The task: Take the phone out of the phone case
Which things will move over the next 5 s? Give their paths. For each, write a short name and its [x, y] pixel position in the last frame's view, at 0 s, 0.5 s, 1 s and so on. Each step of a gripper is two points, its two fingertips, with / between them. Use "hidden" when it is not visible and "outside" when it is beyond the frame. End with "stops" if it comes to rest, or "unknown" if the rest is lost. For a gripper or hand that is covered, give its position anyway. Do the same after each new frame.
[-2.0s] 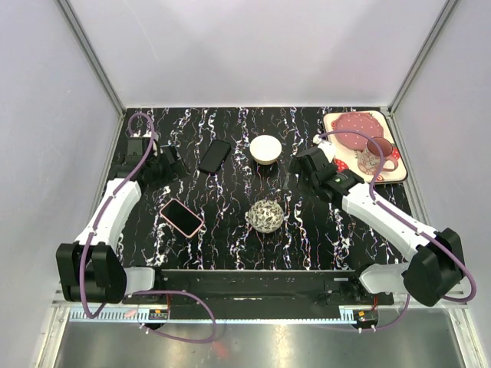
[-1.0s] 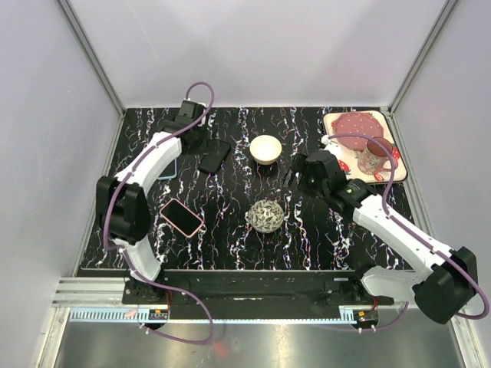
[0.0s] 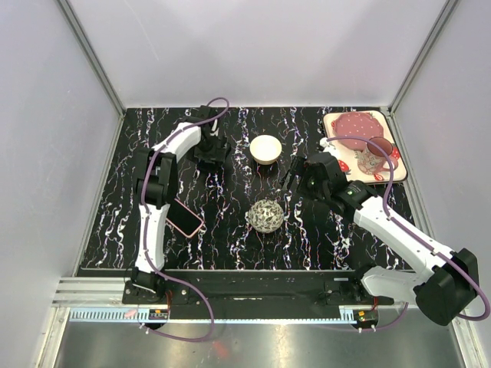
black phone: [215, 156] [215, 156] [219, 172] [224, 180] [226, 184] [228, 185] [228, 184] [231, 179] [237, 162] [239, 157] [235, 154]
black phone case: [215, 156] [215, 156] [219, 172] [224, 180] [226, 184] [228, 185] [228, 184] [231, 179] [237, 162] [239, 157] [235, 154]
robot's left gripper: [198, 163]/[220, 166] [201, 163]/[220, 164] [205, 183]/[223, 181] [210, 189]/[227, 185] [214, 193]/[231, 189] [217, 195]/[233, 190] [219, 193]/[234, 187] [212, 175]/[229, 166] [222, 161]/[231, 150] [242, 157]/[243, 153] [239, 154]/[239, 153]
robot's right gripper: [281, 182]/[305, 189] [282, 182]/[305, 190] [278, 186]/[301, 193] [254, 168]/[275, 177] [235, 161]/[254, 172] [233, 169]/[247, 180] [231, 171]/[234, 174] [236, 168]/[237, 168] [242, 143]/[243, 144] [238, 146]/[238, 146] [255, 136]/[264, 149]

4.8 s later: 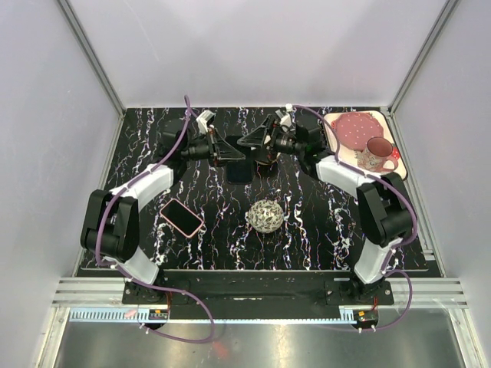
black phone: [239, 159] [225, 142] [225, 140] [224, 137] [222, 132] [217, 117] [214, 110] [215, 109] [212, 113] [225, 124] [238, 136]
black phone case: [239, 159] [225, 142] [225, 140] [224, 137] [222, 132] [217, 117] [214, 110] [215, 109] [212, 113] [225, 124] [238, 136]
robot's left gripper: [244, 157]/[244, 156] [230, 137]/[230, 136] [230, 135]/[229, 134] [229, 134]/[228, 133] [227, 127]/[226, 126] [221, 110]/[220, 109] [220, 102]/[218, 101] [223, 104]/[222, 102] [219, 107]/[218, 106] [224, 114]/[223, 113] [241, 136]/[237, 130]
robot's right gripper: [239, 141]/[246, 153] [263, 143]/[271, 153] [245, 158]/[248, 164] [239, 154]/[239, 154] [238, 145]/[238, 145] [235, 132]/[235, 132] [235, 126]/[235, 126] [238, 131]/[238, 131] [230, 127]/[229, 129] [224, 128]/[224, 128] [241, 142]/[241, 142]

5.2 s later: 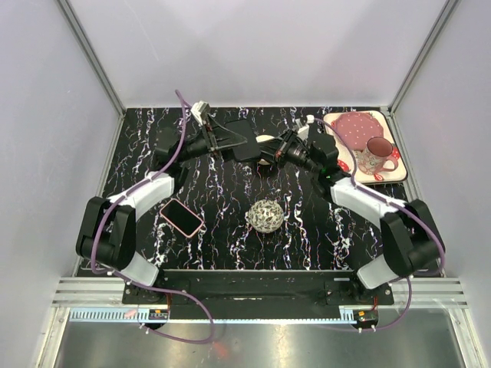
black phone: [242, 140] [272, 145] [293, 166] [306, 192] [305, 192] [304, 192] [303, 192] [302, 192] [300, 192] [299, 191] [295, 189]
black phone case: [242, 140] [272, 145] [293, 166] [306, 192] [305, 192] [304, 192] [303, 192] [302, 192] [300, 192] [299, 191] [295, 189]
robot's left gripper: [249, 148]/[247, 139] [250, 158]/[254, 149] [237, 164]/[248, 156] [232, 168]/[247, 161] [232, 169]/[247, 162] [232, 169]/[247, 162] [234, 170]/[249, 163] [239, 173]/[255, 167] [247, 179]/[262, 174] [252, 182]/[269, 181] [263, 182]/[282, 188]
robot's right gripper: [251, 146]/[251, 146] [280, 146]/[280, 146] [307, 163]/[307, 163] [312, 185]/[312, 185] [308, 187]/[310, 187] [307, 188]/[309, 188] [305, 187]/[308, 188] [304, 189]/[306, 189] [303, 188]/[304, 188] [302, 185]/[303, 186] [293, 190]/[294, 190]

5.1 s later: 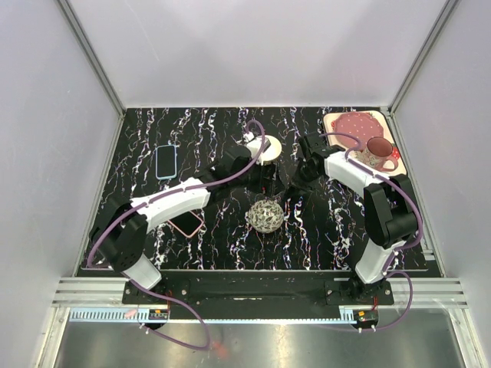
black phone: [294, 189] [293, 187] [292, 186] [292, 186] [291, 186] [291, 186] [283, 181] [256, 153] [224, 129] [213, 130] [211, 133]
black phone case: [294, 189] [293, 187] [292, 186] [292, 186] [292, 187] [292, 187] [295, 191] [300, 194] [302, 195] [302, 195] [303, 187]
robot's left gripper: [265, 181]/[285, 188] [268, 186]/[287, 194] [266, 182]/[285, 190] [269, 179]/[287, 187] [279, 181]/[287, 185] [284, 183]/[287, 184] [278, 178]/[279, 179] [251, 146]/[252, 146] [221, 125]/[222, 125] [211, 122]/[212, 122] [212, 123]/[215, 123]
robot's right gripper: [291, 192]/[292, 193] [287, 193]/[288, 193] [287, 193]/[288, 193] [287, 192]/[288, 193] [286, 189]/[287, 190] [289, 189]/[290, 189] [294, 198]/[296, 199] [302, 196]/[303, 196] [304, 197]/[305, 197] [303, 199]/[304, 199] [300, 194]/[301, 195]

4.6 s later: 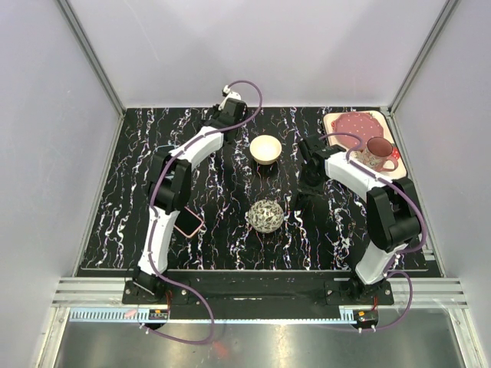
black phone case: [302, 195] [303, 185] [305, 181] [307, 183] stops
phone in light blue case: [166, 162] [166, 162] [166, 162] [166, 162] [166, 162] [166, 162] [166, 162] [182, 166] [201, 176] [211, 186] [215, 192]
robot's left gripper: [209, 125]/[210, 126] [214, 124]/[218, 125] [216, 129]/[232, 134] [177, 132]/[198, 129] [154, 164]/[178, 161] [155, 174]/[178, 171] [155, 175]/[178, 172] [167, 174]/[183, 169] [197, 189]/[212, 181] [206, 200]/[220, 191] [211, 206]/[223, 197]
robot's right gripper: [303, 199]/[304, 199] [300, 192]/[301, 192] [302, 172]/[303, 172] [301, 190]/[321, 199] [312, 179]/[333, 189] [309, 179]/[330, 189] [308, 180]/[329, 190] [306, 179]/[326, 190] [294, 162]/[310, 175] [239, 168]/[253, 178] [222, 182]/[236, 190]

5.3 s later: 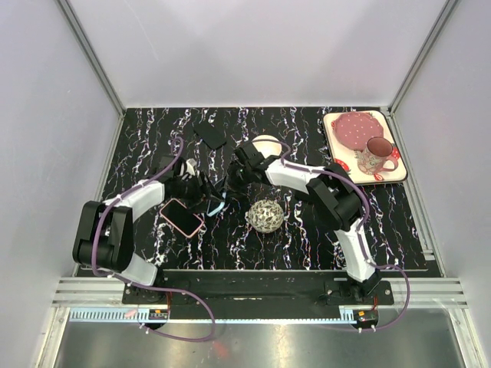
phone in light blue case: [217, 196] [229, 188] [235, 179] [230, 173] [229, 174] [225, 168] [219, 158] [217, 155] [210, 140] [203, 132] [200, 127]
robot's left gripper: [211, 209]/[223, 200] [205, 189]/[216, 179] [215, 171]/[219, 159] [228, 167]/[228, 159] [232, 162]/[231, 161] [223, 152]/[222, 151] [216, 143]/[216, 142] [214, 141]/[214, 140] [204, 125]/[204, 124] [191, 109]/[190, 108] [191, 106]/[189, 106]
robot's right gripper: [218, 194]/[222, 196] [234, 183]/[235, 184] [233, 177]/[234, 178] [228, 171]/[228, 171] [228, 174]/[229, 175] [234, 170]/[243, 177] [234, 170]/[236, 174] [232, 165]/[232, 165] [228, 149]/[228, 149] [219, 131]/[219, 131] [209, 134]/[209, 134]

